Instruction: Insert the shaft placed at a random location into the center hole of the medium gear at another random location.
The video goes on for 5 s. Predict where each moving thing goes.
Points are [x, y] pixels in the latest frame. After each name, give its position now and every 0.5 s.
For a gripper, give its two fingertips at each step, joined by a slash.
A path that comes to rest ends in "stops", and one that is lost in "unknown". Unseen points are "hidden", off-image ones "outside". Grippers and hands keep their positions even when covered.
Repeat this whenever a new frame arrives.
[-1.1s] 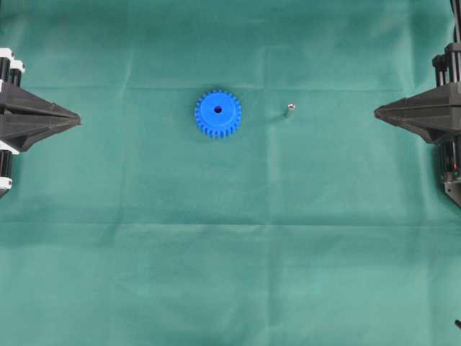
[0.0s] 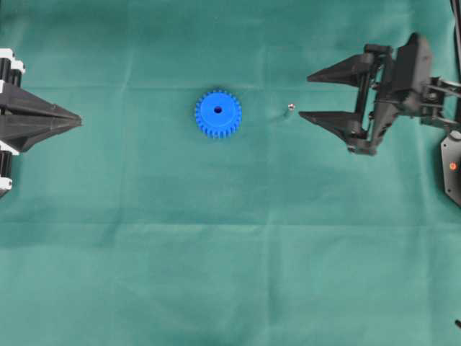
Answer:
small metal shaft: [290, 110] [290, 110] [290, 110] [289, 106] [290, 100] [293, 94] [264, 95] [235, 95] [219, 97] [218, 101] [218, 104]
robot's right gripper: [296, 114]/[304, 74] [282, 119]/[291, 83] [280, 116]/[288, 89] [283, 105]/[285, 100] [285, 91]/[287, 85] [288, 86]/[290, 79] [266, 90]/[267, 84] [221, 89]/[223, 83] [206, 91]/[207, 85] [206, 94]/[207, 88] [205, 100]/[206, 94]

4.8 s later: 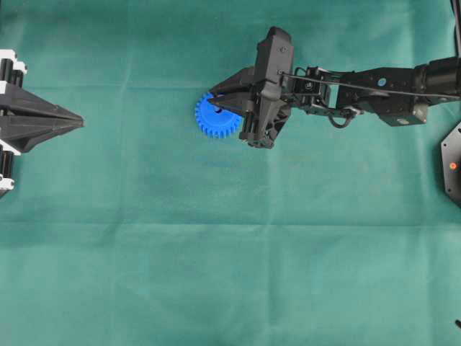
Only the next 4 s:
robot's right gripper: [205, 99]/[206, 93] [205, 100]/[207, 94] [206, 105]/[207, 99] [207, 109]/[208, 104] [205, 116]/[209, 98] [198, 117]/[206, 79] [200, 108]/[209, 67] [233, 111]/[241, 70] [254, 114]/[261, 73]

